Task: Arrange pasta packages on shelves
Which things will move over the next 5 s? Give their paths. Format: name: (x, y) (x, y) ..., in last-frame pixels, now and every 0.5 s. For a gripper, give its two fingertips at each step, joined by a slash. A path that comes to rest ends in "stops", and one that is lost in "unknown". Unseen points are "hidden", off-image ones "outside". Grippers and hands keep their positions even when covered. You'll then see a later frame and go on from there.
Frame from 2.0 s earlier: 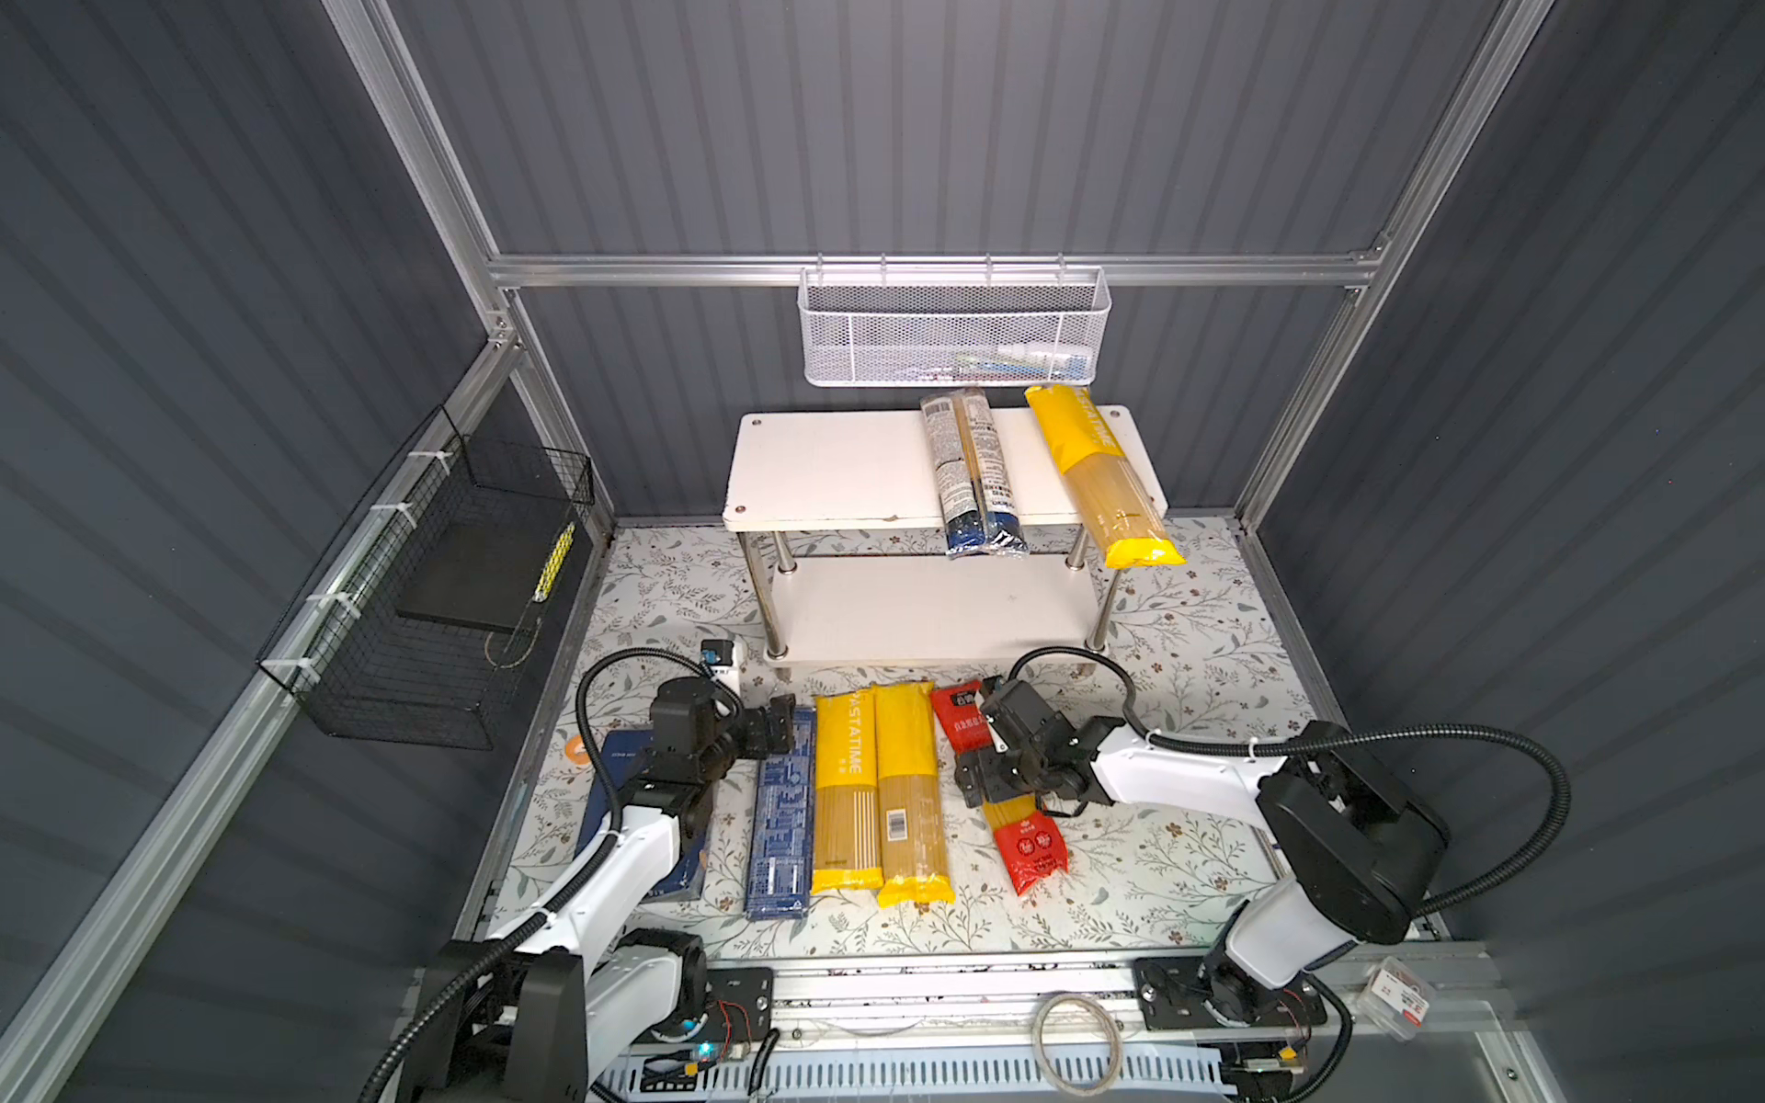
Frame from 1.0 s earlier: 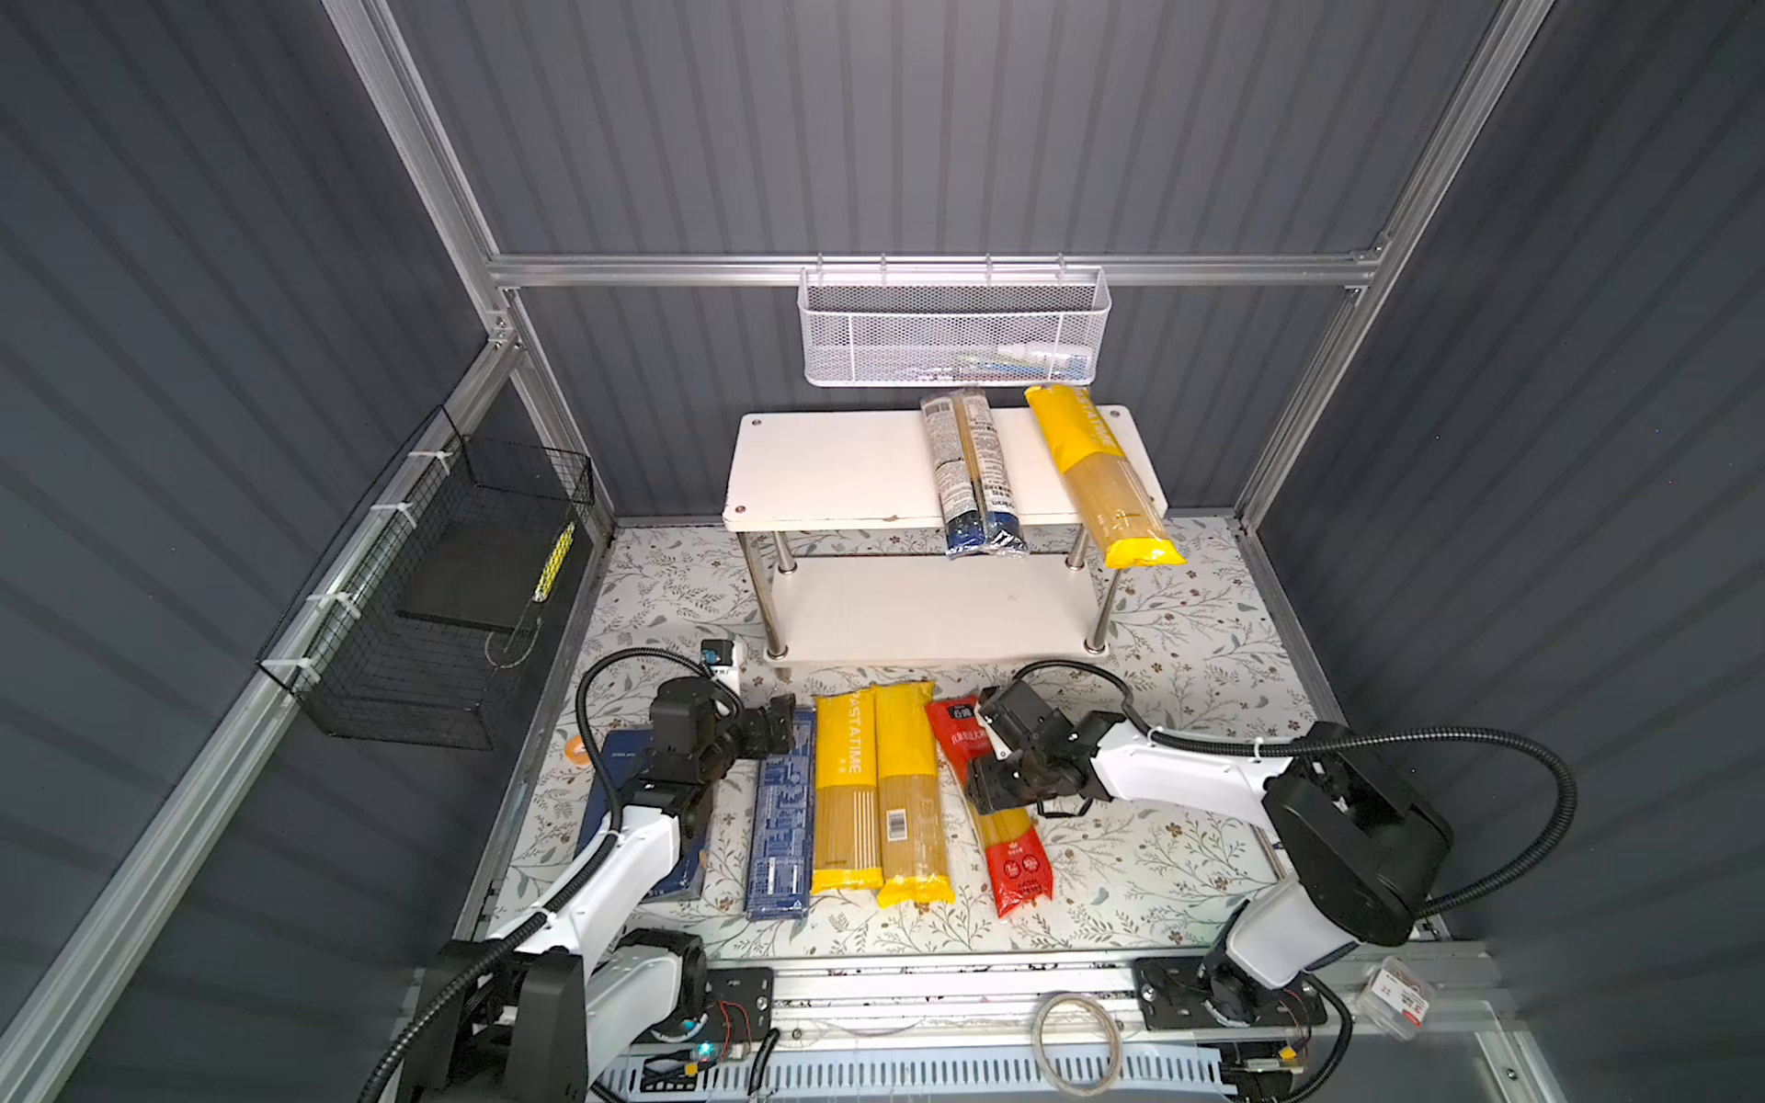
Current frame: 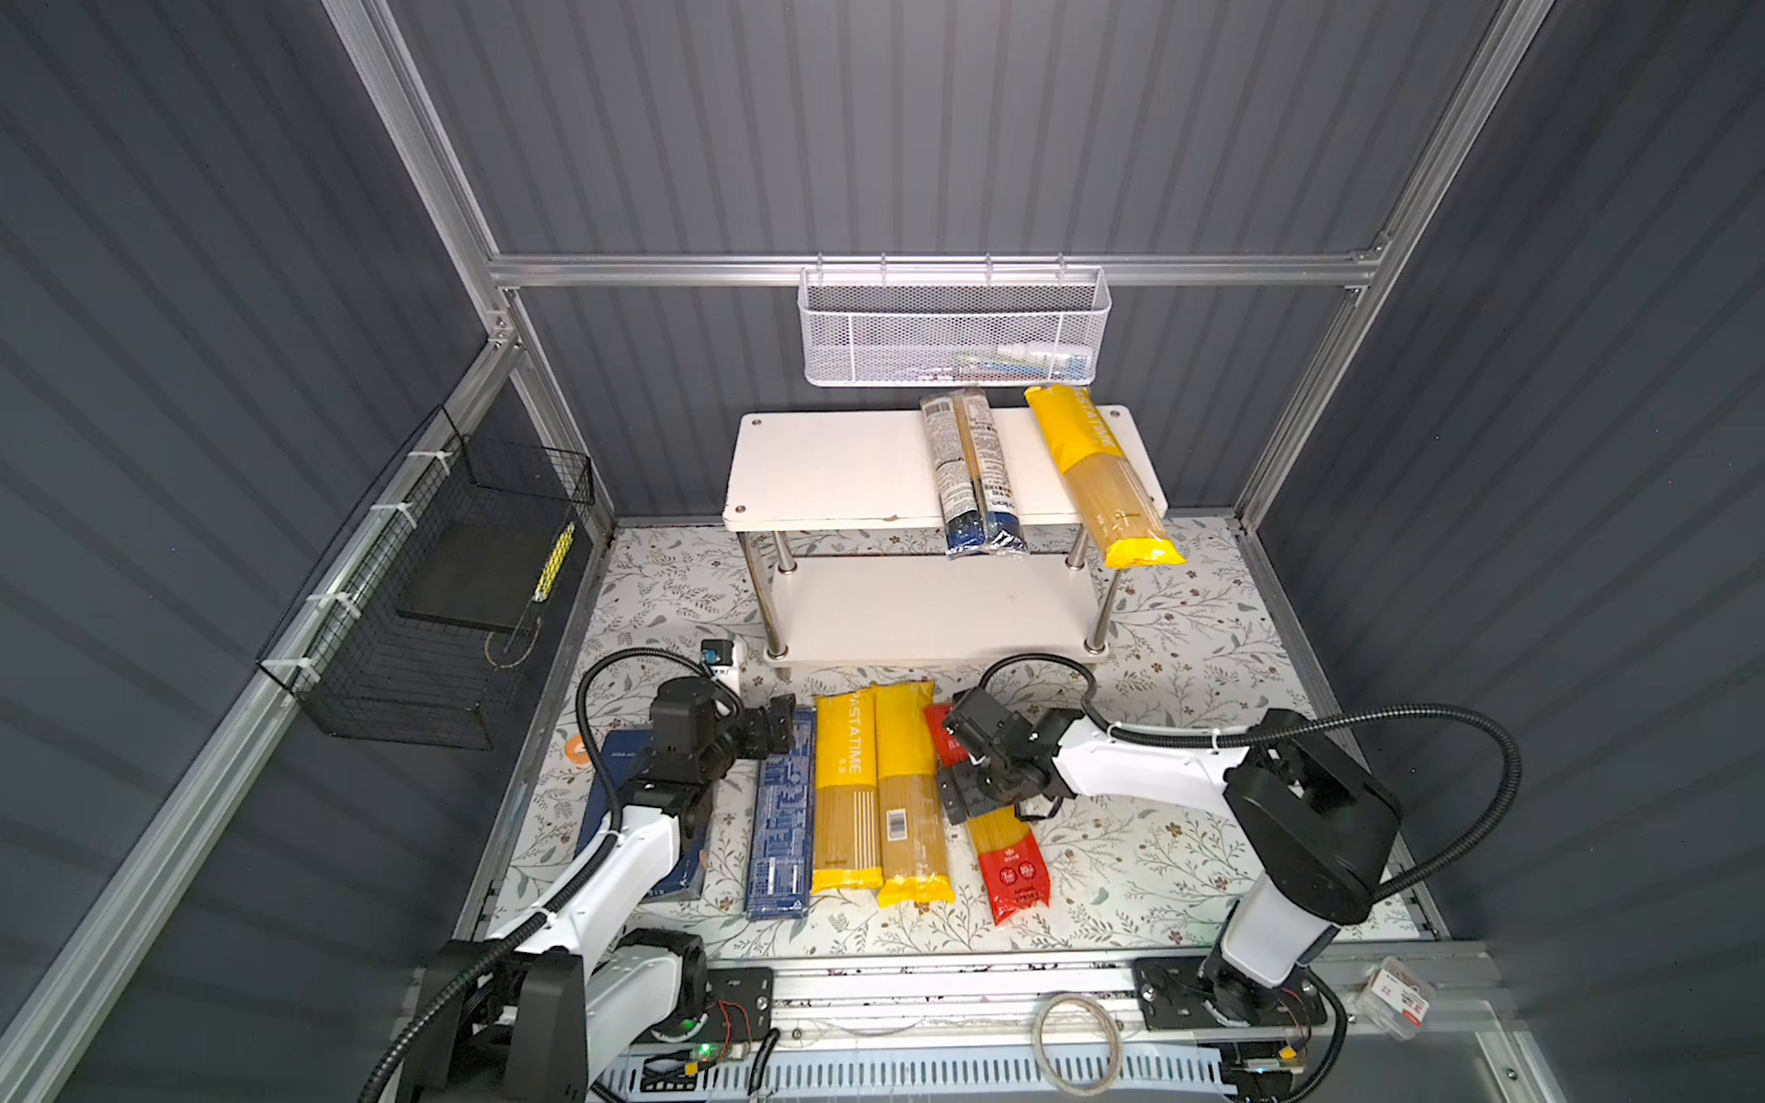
red spaghetti package: (987, 808) (987, 808) (990, 805) (996, 824) (988, 808) (965, 767) (929, 742) (882, 670) (848, 584) (851, 504) (854, 470)
right gripper: (943, 802)/(982, 794) (949, 800)/(990, 791) (965, 802)/(1004, 791) (976, 816)/(1009, 805) (965, 792)/(994, 783) (940, 747)/(968, 742) (905, 722)/(929, 714) (858, 654)/(882, 646) (826, 568)/(848, 563) (830, 491)/(852, 485) (835, 459)/(857, 456)

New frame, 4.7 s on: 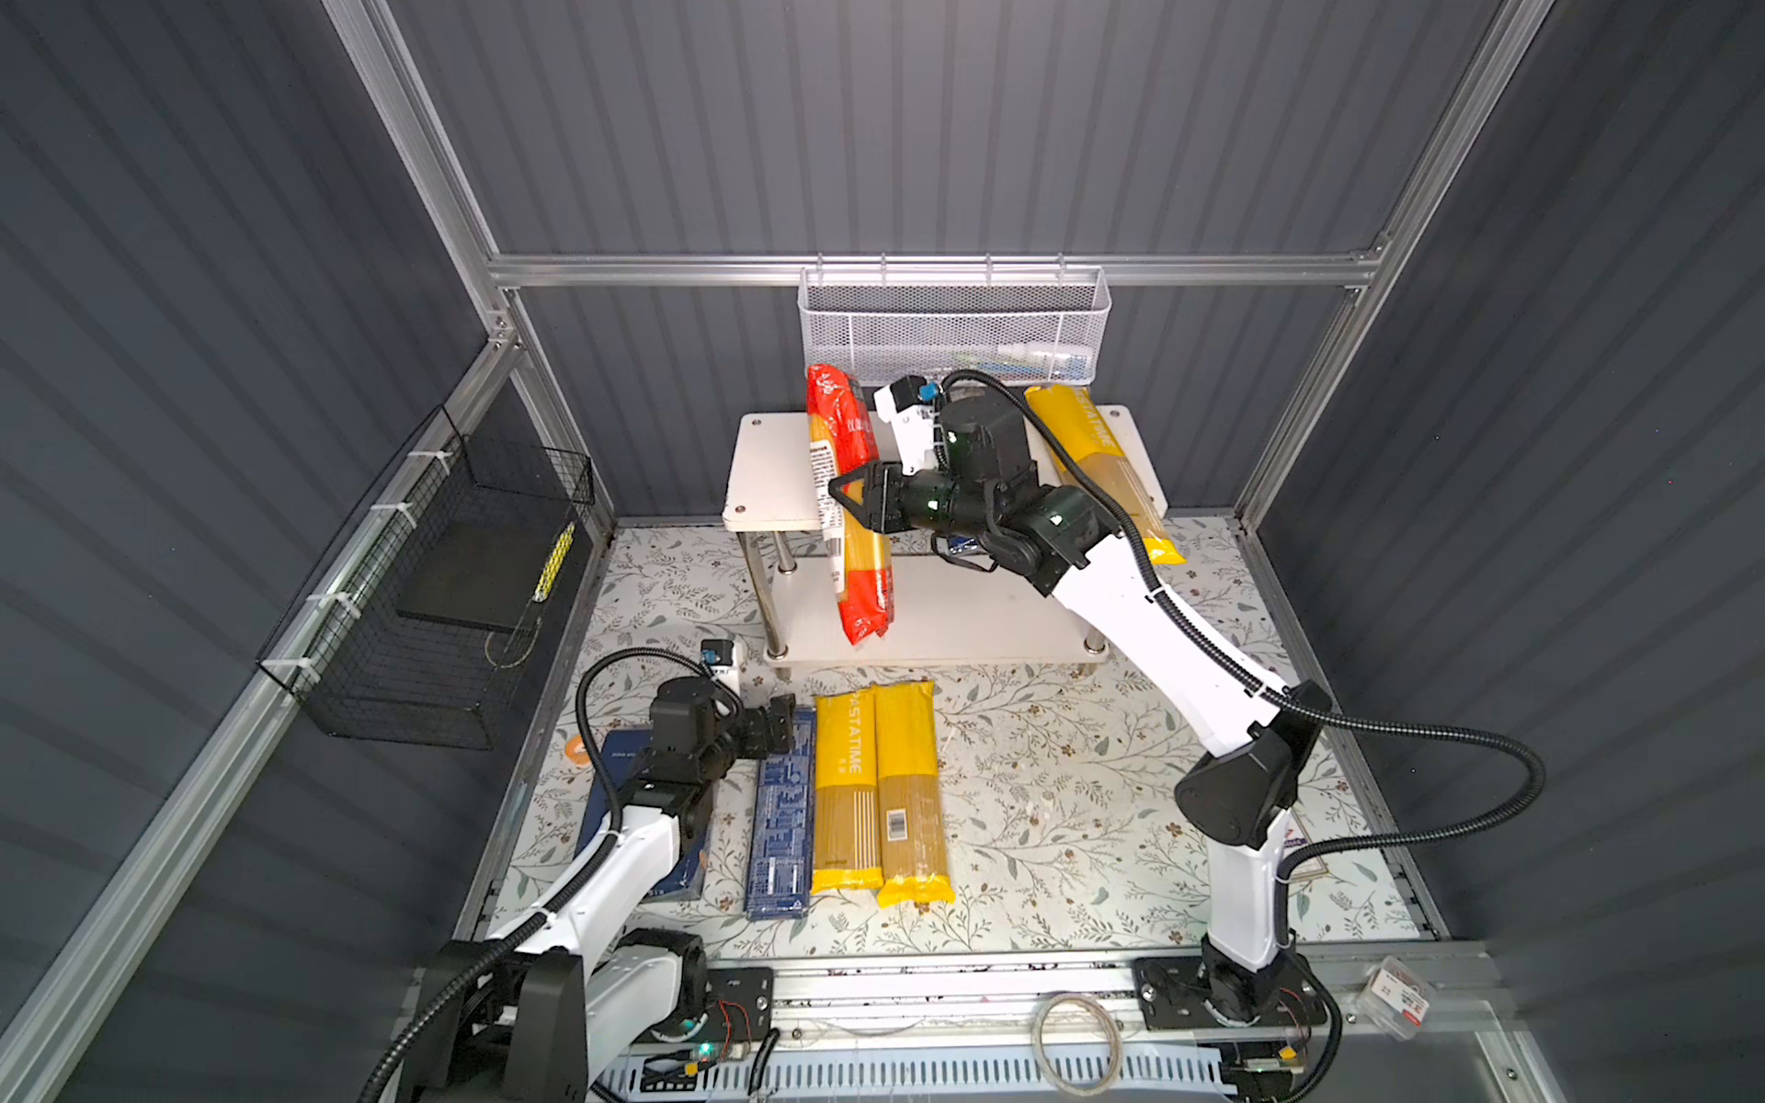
red spaghetti package: (849, 502) (858, 449) (863, 466) (847, 485) (847, 485) (847, 485) (842, 484) (835, 483) stops
right gripper: (830, 491)/(852, 485) (838, 438)/(860, 436) (849, 427)/(869, 425) (847, 394)/(860, 405) (847, 527)/(858, 524) (860, 588)/(869, 583) (851, 615)/(859, 610) (831, 633)/(839, 628) (811, 653)/(819, 647) (785, 649)/(793, 643) (766, 635)/(774, 630)

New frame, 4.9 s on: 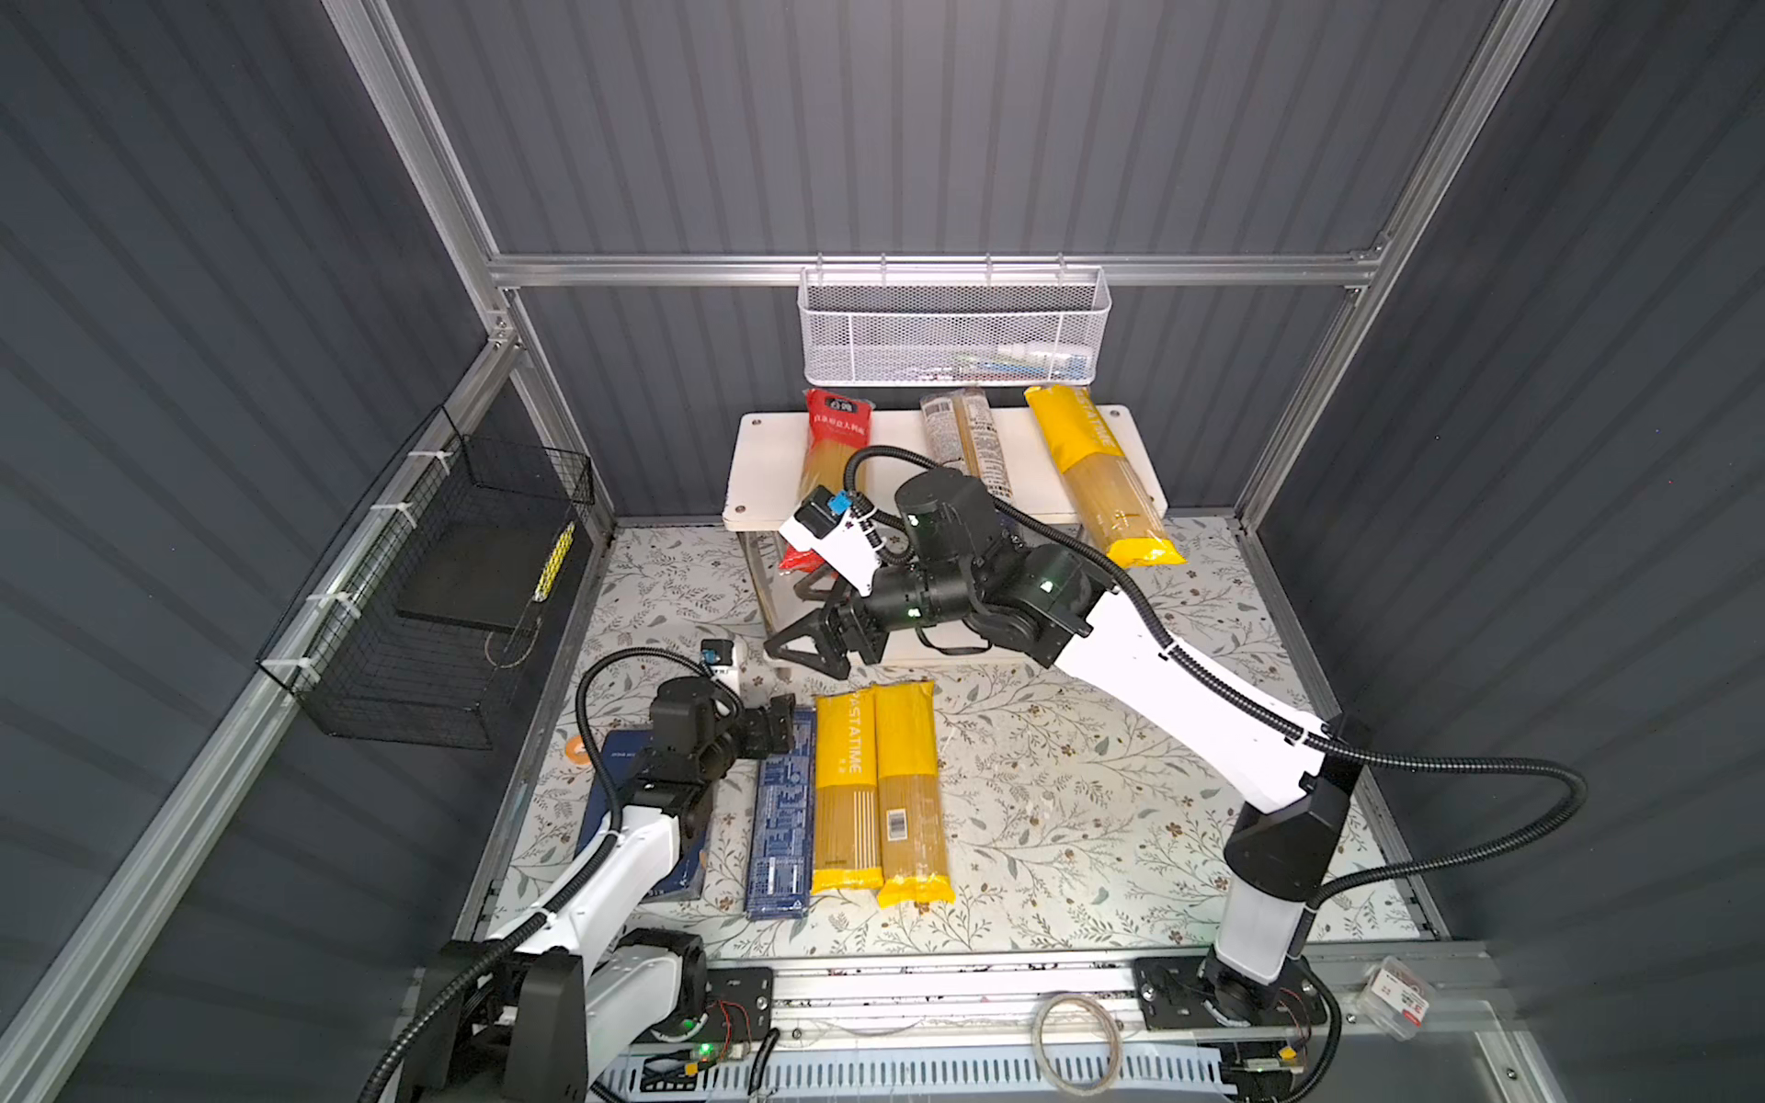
right gripper: (764, 645)/(772, 640) (772, 596)/(780, 590) (778, 579)/(786, 574) (805, 641)/(814, 636) (841, 697)/(851, 691) (888, 742)/(904, 737) (916, 775)/(935, 767) (913, 783)/(932, 772) (896, 789)/(918, 778) (874, 797)/(902, 786) (887, 805)/(915, 792)

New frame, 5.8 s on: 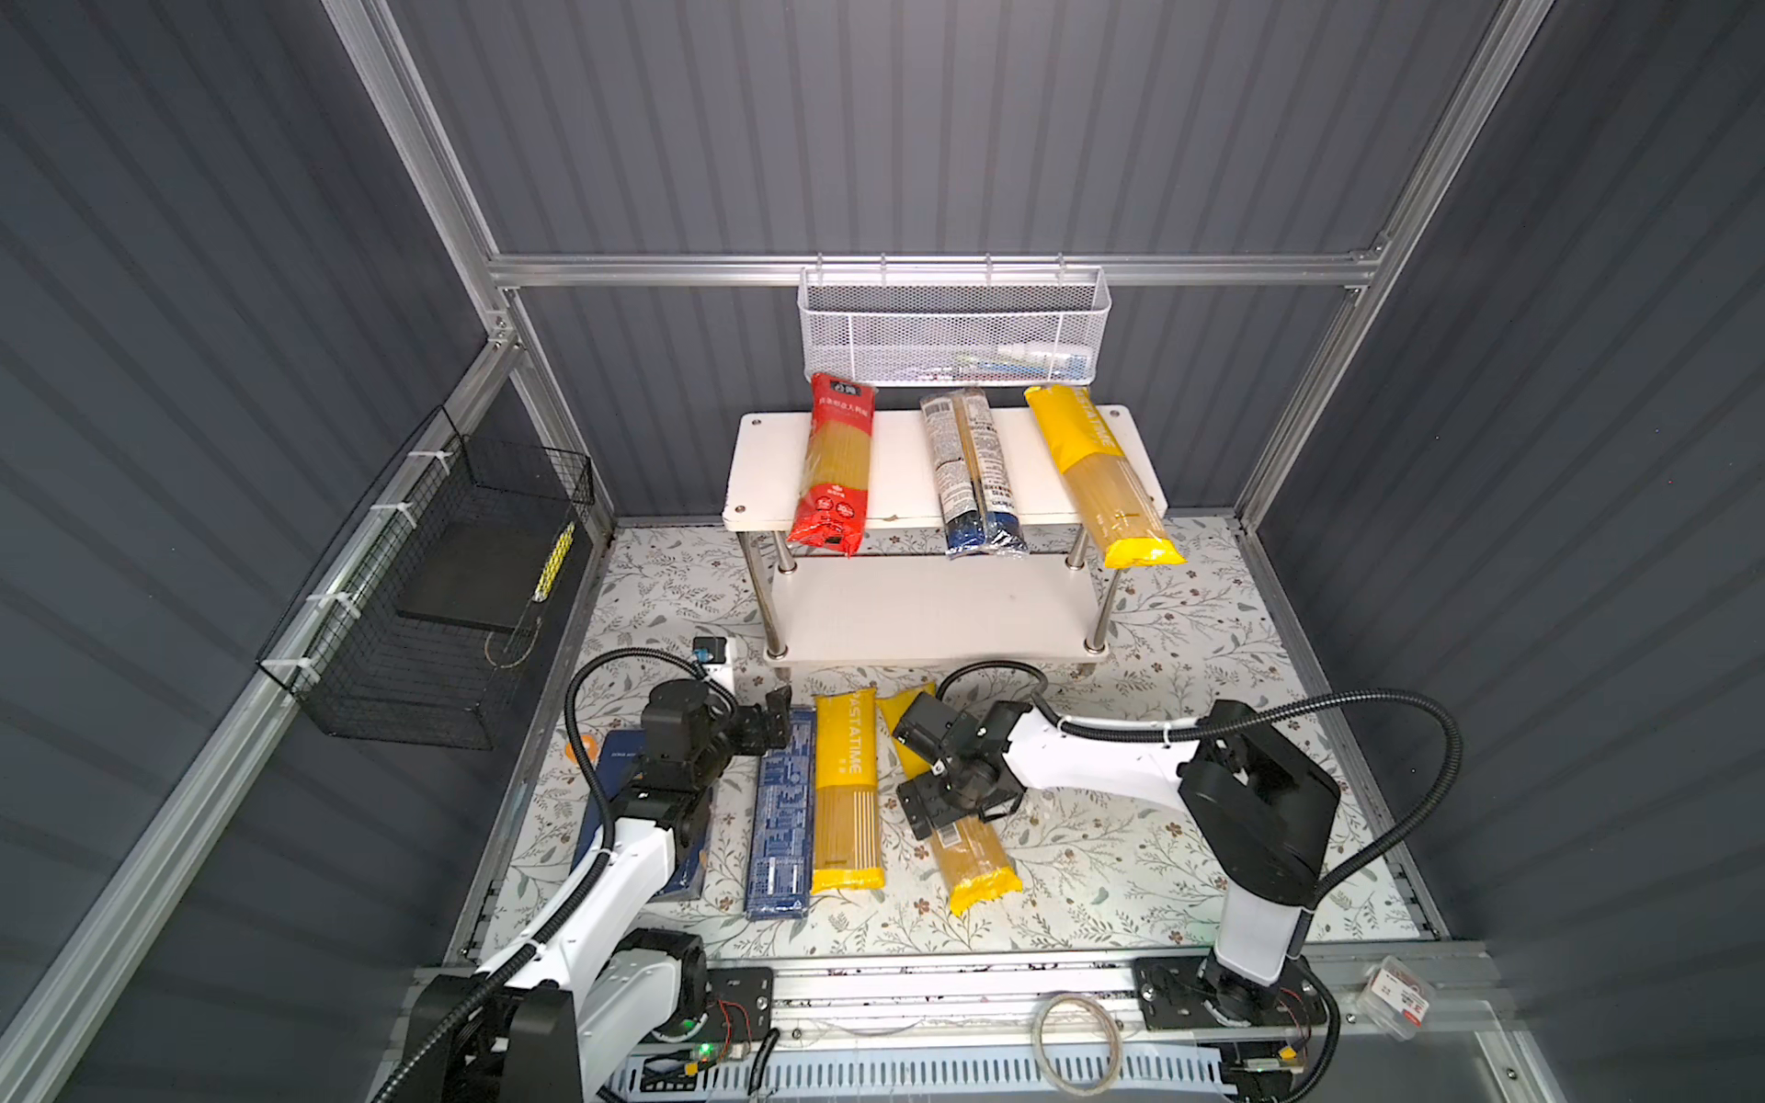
yellow spaghetti package with barcode: (949, 800) (949, 800) (951, 797) (960, 799) (971, 802) (999, 787) (1025, 757) (1044, 713) (1058, 677) (1051, 670) (1045, 665)
right gripper: (907, 819)/(935, 802) (912, 821)/(939, 805) (919, 820)/(951, 803) (937, 821)/(972, 807) (956, 824)/(994, 812) (988, 812)/(1025, 802) (1016, 784)/(1052, 777) (1032, 739)/(1068, 733) (1044, 698)/(1079, 692) (1037, 672)/(1070, 666) (1030, 662)/(1058, 656)

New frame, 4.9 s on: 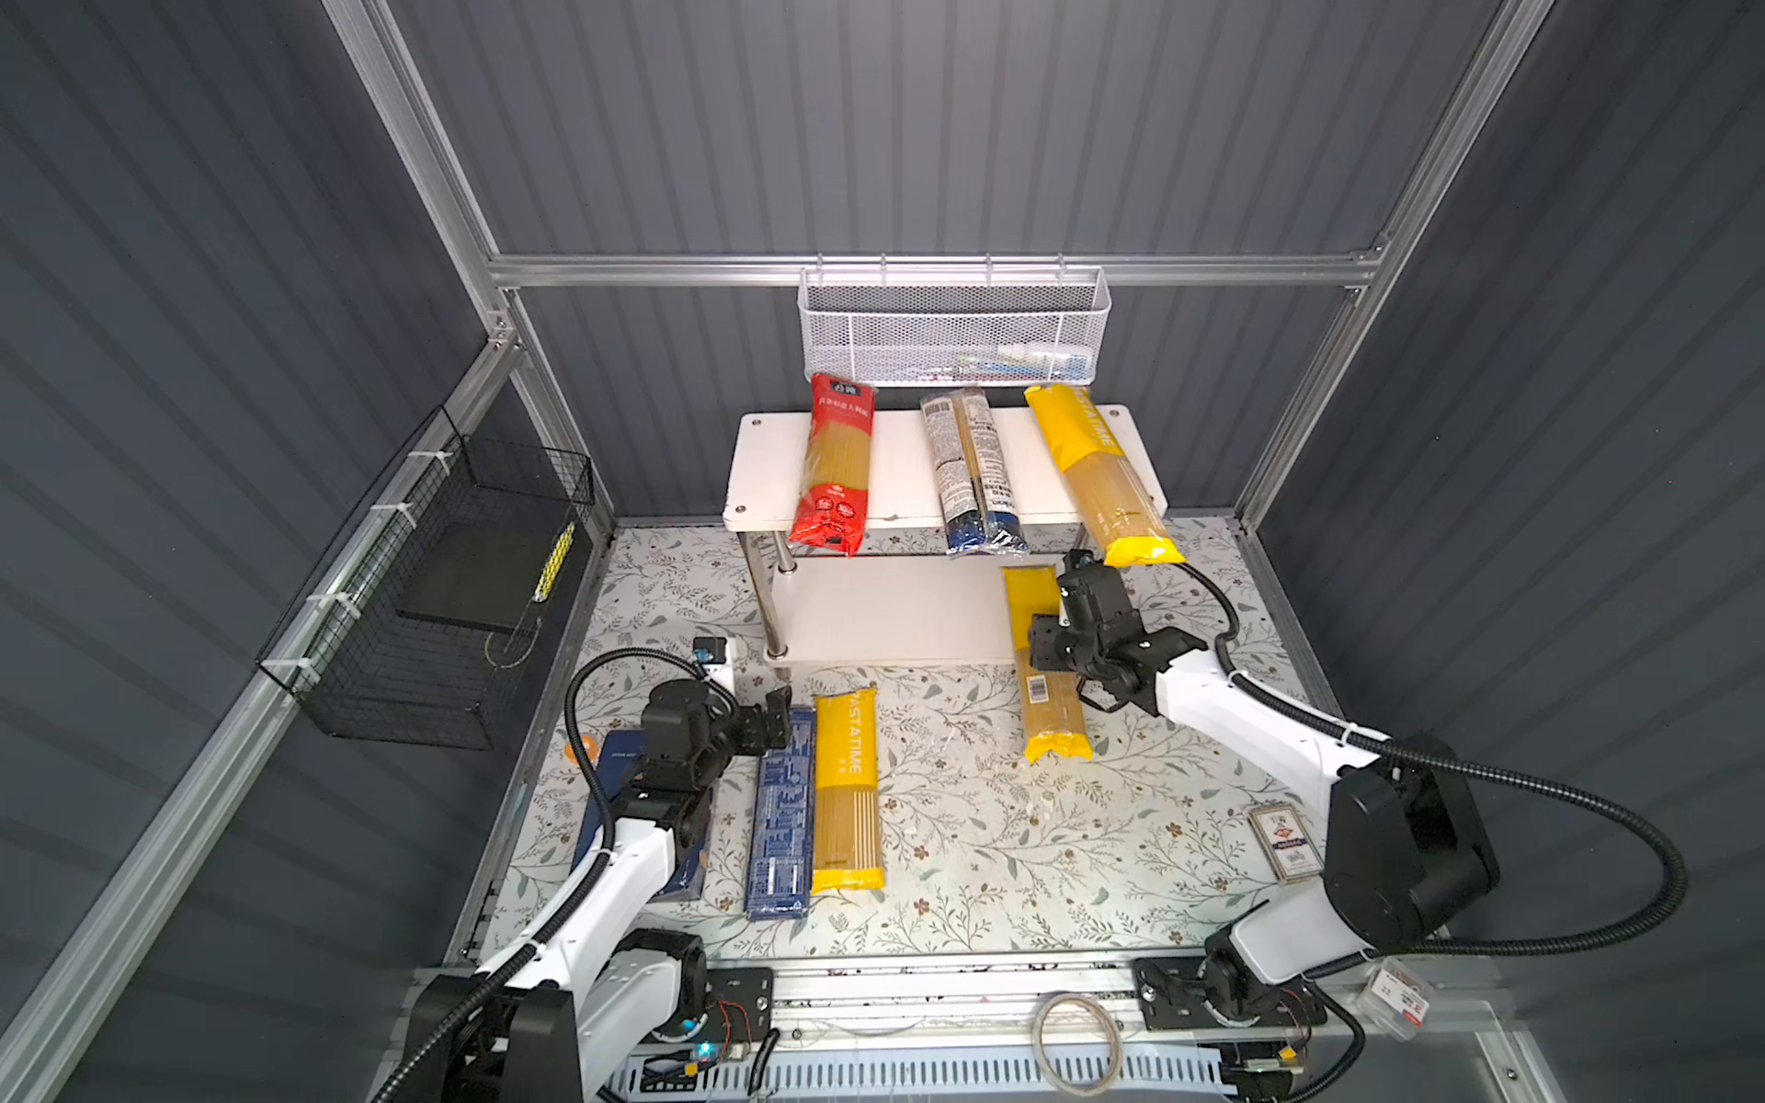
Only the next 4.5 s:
yellow spaghetti package with barcode: (1045, 665) (1045, 665) (1045, 665) (1045, 665) (1043, 660) (1042, 655) (1041, 642) (1040, 626) (1040, 609) (1040, 595)
right gripper: (1031, 651)/(1062, 645) (1026, 708)/(1044, 700) (1021, 772)/(1031, 764) (1012, 773)/(1022, 767) (1005, 761)/(1016, 755) (996, 745)/(1009, 740) (995, 721)/(1007, 715) (994, 699)/(1007, 693) (996, 679)/(1008, 673) (998, 664)/(1009, 658)

